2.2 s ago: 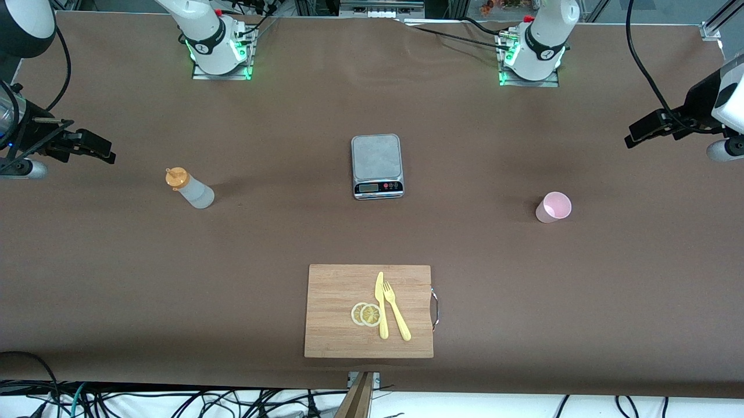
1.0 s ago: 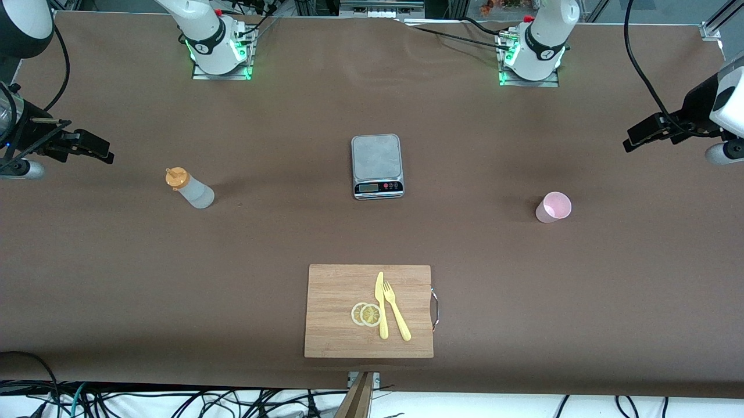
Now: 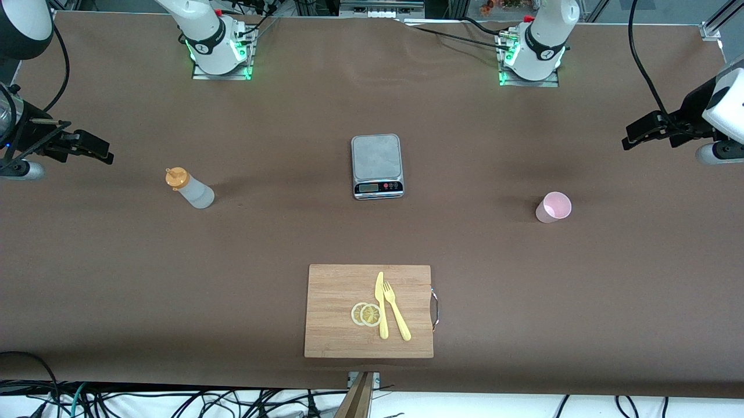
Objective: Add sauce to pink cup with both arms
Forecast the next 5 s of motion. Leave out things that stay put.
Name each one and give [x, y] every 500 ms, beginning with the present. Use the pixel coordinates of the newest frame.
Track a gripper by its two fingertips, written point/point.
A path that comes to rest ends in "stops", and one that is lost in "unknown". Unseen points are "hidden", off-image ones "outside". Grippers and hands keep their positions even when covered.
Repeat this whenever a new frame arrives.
pink cup: [553, 208] [553, 208] [553, 208] [553, 208] [553, 208] [553, 208] [554, 207] [554, 205] [556, 203] [536, 197] [474, 182]
robot's left gripper: [626, 145]/[669, 142] [624, 145]/[667, 142] [624, 145]/[667, 142] [623, 164]/[662, 159] [592, 186]/[625, 181] [570, 196]/[600, 191] [558, 200]/[587, 195] [555, 205]/[574, 202] [565, 205]/[566, 204] [556, 200]/[557, 200] [480, 186]/[481, 186]

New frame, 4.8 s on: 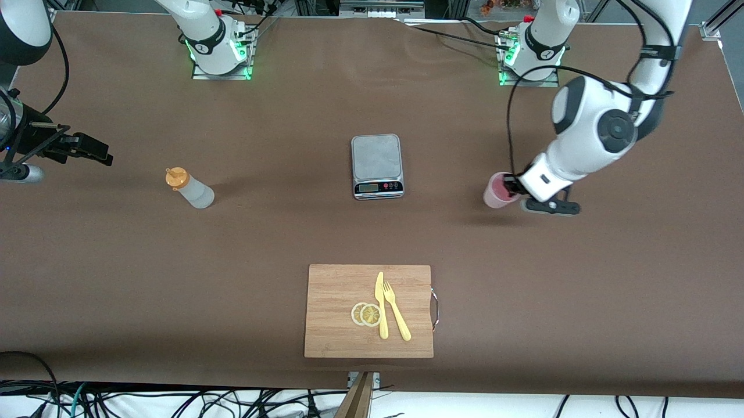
pink cup: [501, 190] [425, 165] [390, 154] hidden hidden hidden hidden [375, 147] stops
robot's left gripper: [508, 193]/[510, 193] [432, 167]/[434, 167] [388, 152]/[389, 152] [386, 147]/[387, 147] [386, 150]/[387, 150] [379, 150]/[394, 152] [372, 145]/[403, 148] [398, 148]/[431, 148] [469, 161]/[504, 155] [553, 155]/[591, 150] [610, 148]/[654, 142]
robot's right gripper: [67, 160]/[108, 162] [67, 160]/[109, 162] [67, 160]/[109, 162] [67, 160]/[109, 162] [66, 160]/[108, 162] [68, 158]/[109, 160] [72, 148]/[114, 151] [71, 150]/[113, 151] [74, 151]/[115, 145] [69, 159]/[106, 139] [85, 176]/[105, 145]

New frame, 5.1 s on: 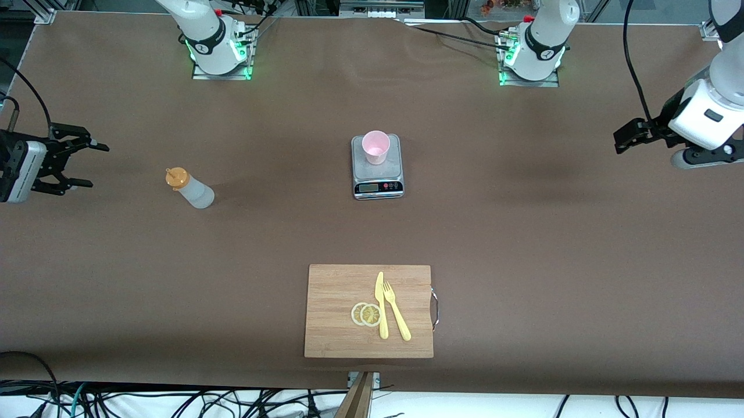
robot's left gripper: [620, 149]/[666, 143] [635, 160]/[681, 153] [632, 161]/[677, 154] stops
robot's right gripper: [92, 183]/[107, 150] [121, 196]/[123, 161] [146, 201]/[146, 168] [165, 202]/[163, 171] [174, 203]/[173, 173] [185, 202]/[185, 173] [195, 204]/[195, 176] [198, 202]/[198, 180] [202, 197]/[202, 184] stops

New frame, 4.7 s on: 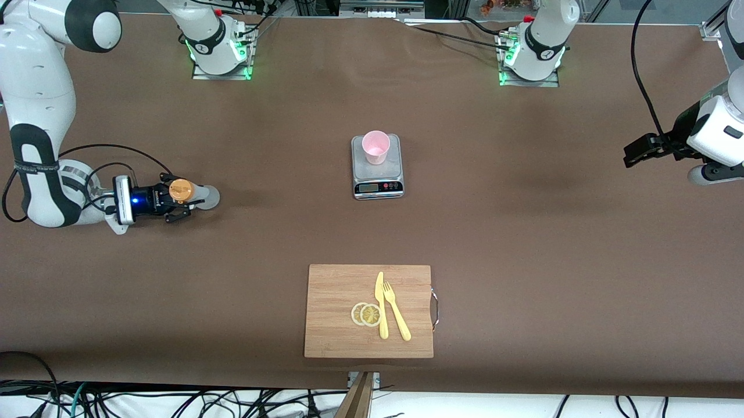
sauce bottle with orange cap: [195, 194] [196, 197] [213, 194] [243, 188] [273, 178] [302, 165] [326, 154] [333, 151] [329, 152] [331, 147] [331, 135]
robot's right gripper: [205, 200]/[203, 187] [203, 203]/[201, 190] [214, 203]/[212, 188] [249, 196]/[246, 182] [273, 190]/[270, 176] [295, 174]/[294, 160] [322, 164]/[321, 150] [317, 164]/[317, 152] [318, 160]/[318, 148] [319, 155]/[320, 143] [318, 142]/[320, 131]

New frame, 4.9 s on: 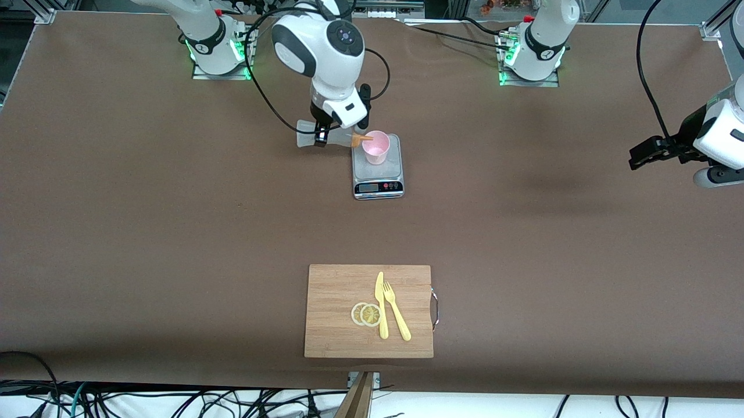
sauce bottle with orange cap: [331, 136] [330, 133] [329, 129] [328, 128] [332, 132] [336, 140] [331, 142] [323, 142] [309, 150] [296, 158] [280, 162]
robot's left gripper: [633, 165]/[678, 159] [633, 165]/[678, 159] [633, 165]/[678, 159] [633, 165]/[678, 159] [633, 165]/[678, 159] [633, 165]/[678, 159] [640, 166]/[685, 159] [642, 168]/[687, 161] [640, 172]/[686, 165] [634, 181]/[679, 175] [634, 182]/[679, 175]
robot's right gripper: [318, 144]/[319, 132] [315, 143]/[316, 133] [316, 133]/[318, 124] [315, 134]/[317, 125] [318, 135]/[319, 126] [322, 149]/[325, 140] [318, 147]/[322, 138] [312, 147]/[317, 137] [297, 158]/[302, 147] [288, 166]/[292, 154] [275, 171]/[277, 158]

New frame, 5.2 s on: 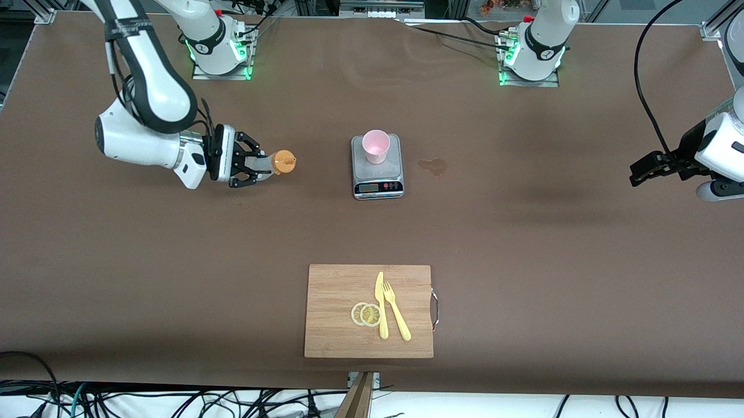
sauce bottle with orange cap: [272, 165] [262, 163] [253, 166] [244, 170] [238, 179] [237, 194] [242, 193] [241, 202] [248, 201] [253, 200] [256, 198]
robot's left gripper: [634, 182]/[679, 175] [634, 182]/[679, 175] [632, 181]/[677, 176] [632, 182]/[676, 176] [632, 182]/[676, 176] [631, 182]/[676, 176] [629, 183]/[674, 177] [629, 183]/[673, 178] [629, 184]/[673, 178] [632, 189]/[677, 183] [618, 207]/[661, 203]
robot's right gripper: [270, 172]/[271, 160] [264, 169]/[264, 156] [252, 169]/[251, 156] [247, 174]/[246, 161] [243, 182]/[242, 170] [241, 201]/[242, 189] [248, 198]/[248, 186] [247, 208]/[248, 195] [255, 206]/[255, 194] [261, 203]/[261, 191] [262, 203]/[262, 191]

